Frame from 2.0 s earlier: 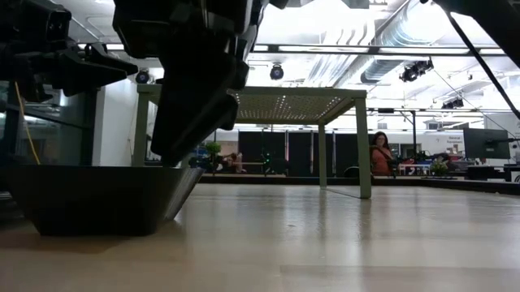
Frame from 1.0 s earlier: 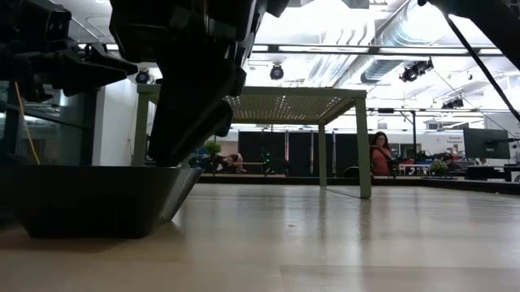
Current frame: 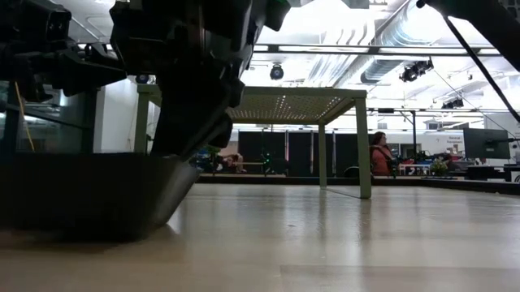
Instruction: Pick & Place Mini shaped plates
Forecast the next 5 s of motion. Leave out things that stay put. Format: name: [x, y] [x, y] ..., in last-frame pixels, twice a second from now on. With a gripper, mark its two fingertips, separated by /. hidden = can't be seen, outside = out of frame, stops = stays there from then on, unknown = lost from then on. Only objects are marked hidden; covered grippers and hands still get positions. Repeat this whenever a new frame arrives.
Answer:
black square mini dish: [83, 196] [120, 165] [208, 53] [269, 27] [294, 42] [299, 47] [300, 49] [301, 50] [305, 61] [309, 75] [308, 80]
robot's right gripper: [154, 171]/[154, 171] [165, 143]/[165, 143] [233, 44]/[233, 44] [289, 10]/[289, 10] [318, 38]/[319, 38] [317, 33]/[317, 33] [322, 30]/[322, 30] [325, 41]/[325, 41] [325, 62]/[325, 62] [330, 74]/[330, 74] [328, 79]/[328, 79]

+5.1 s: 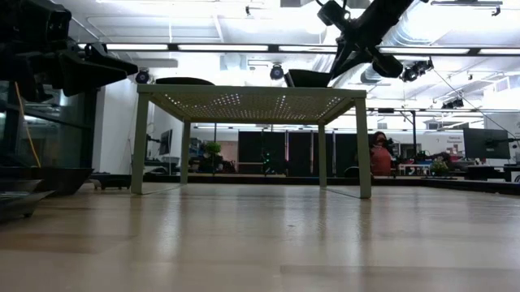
black square mini dish: [308, 80] [308, 80] [310, 91] stops
robot's left gripper: [138, 73]/[128, 78] [138, 73]/[128, 78] [138, 73]/[128, 78] [138, 73]/[128, 78] [138, 73]/[128, 78] [138, 73]/[128, 78] [138, 73]/[128, 78] [137, 72]/[126, 77] [139, 68]/[129, 71] [124, 76]/[119, 70] [84, 115]/[78, 107]
robot's right gripper: [328, 79]/[328, 79] [327, 79]/[327, 79] [323, 73]/[331, 80] [346, 51]/[352, 62] [364, 37]/[368, 48] [373, 23]/[375, 34] [374, 16]/[375, 26] [378, 7]/[378, 18] stops

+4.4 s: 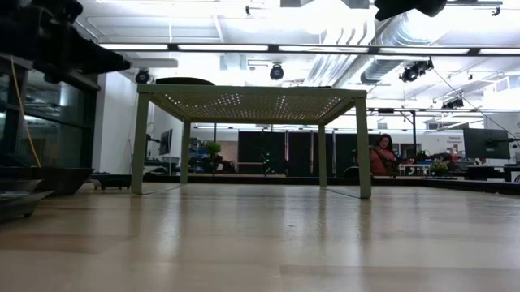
robot's left gripper: [130, 68]/[124, 62] [86, 112]/[81, 104] [63, 140]/[46, 132] [29, 155]/outside [30, 152]/outside [29, 153]/outside [31, 167]/outside [33, 171]/outside [40, 162]/outside [35, 162]/[2, 166] [25, 163]/[3, 166]
robot's right gripper: [375, 8]/[376, 18] [375, 8]/[375, 18] [374, 10]/[374, 20] [376, 26]/[375, 35] [377, 26]/[376, 35] [376, 25]/[375, 34] [374, 23]/[374, 33] [379, 15]/[378, 26] stops

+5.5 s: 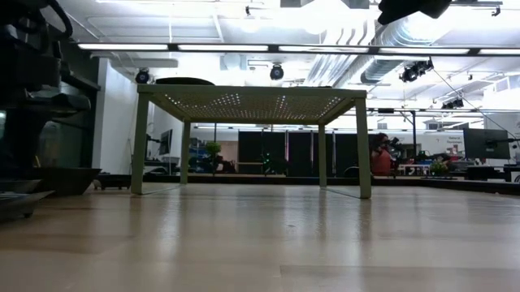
black square mini dish: [58, 182] [61, 182] [58, 143] [73, 103] [112, 62] [152, 22] [187, 9] [207, 14] [211, 16] stops
robot's left gripper: [31, 167]/[11, 170] [10, 170]/[9, 170] [13, 121]/[13, 121] [39, 85]/[39, 85] [69, 52]/[69, 52] [133, 4]/[133, 4] outside [185, 4]/[185, 4] [189, 10]/[189, 10] stops
robot's right gripper: [380, 11]/[379, 22] [385, 4]/[383, 15] [385, 4]/[383, 15] [374, 14]/[376, 24] [354, 20]/[358, 29] [297, 9]/[306, 15] [264, 4]/[275, 6] outside outside outside/[245, 2] outside/[240, 2]

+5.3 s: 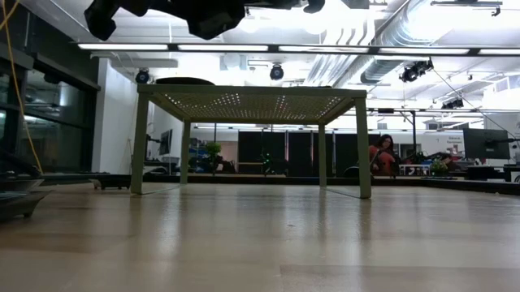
black square mini dish: [214, 18] [213, 18] [211, 18] [215, 19] [239, 23] [279, 33] [291, 41] [312, 34] [310, 62] [309, 78] [310, 89]
robot's left gripper: [190, 11]/[190, 11] [189, 17]/[189, 17] [189, 17]/[189, 17] [194, 11]/[183, 23] outside/[171, 2] outside/[140, 3] [128, 16]/[122, 27] [128, 25]/[122, 37] stops
robot's right gripper: [234, 0]/[237, 1] [234, 1]/[234, 1] [236, 4]/[236, 4] [238, 6]/[238, 6] [260, 11]/[260, 11] [297, 25]/[297, 25] [301, 48]/[301, 48] [318, 35]/[318, 35] [314, 62]/[314, 62] [311, 79]/[311, 79] [312, 80]/[312, 80]

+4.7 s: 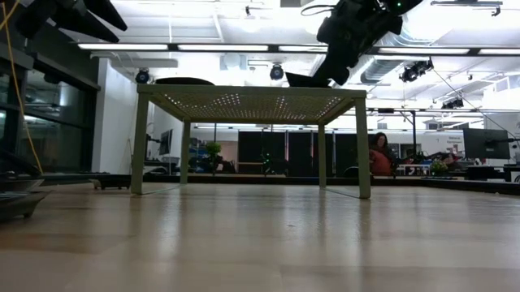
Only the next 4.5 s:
robot's left gripper: [129, 26]/[122, 37] [128, 28]/[121, 39] [126, 32]/[118, 42] [93, 56]/[77, 56] outside outside outside outside outside outside
robot's right gripper: [312, 81]/[312, 81] [311, 79]/[311, 81] [314, 69]/[313, 74] [320, 50]/[319, 55] [322, 46]/[320, 49] [342, 57]/[339, 59] [364, 59]/[359, 62] [389, 33]/[381, 37] [391, 30]/[383, 34] [391, 30]/[383, 33]

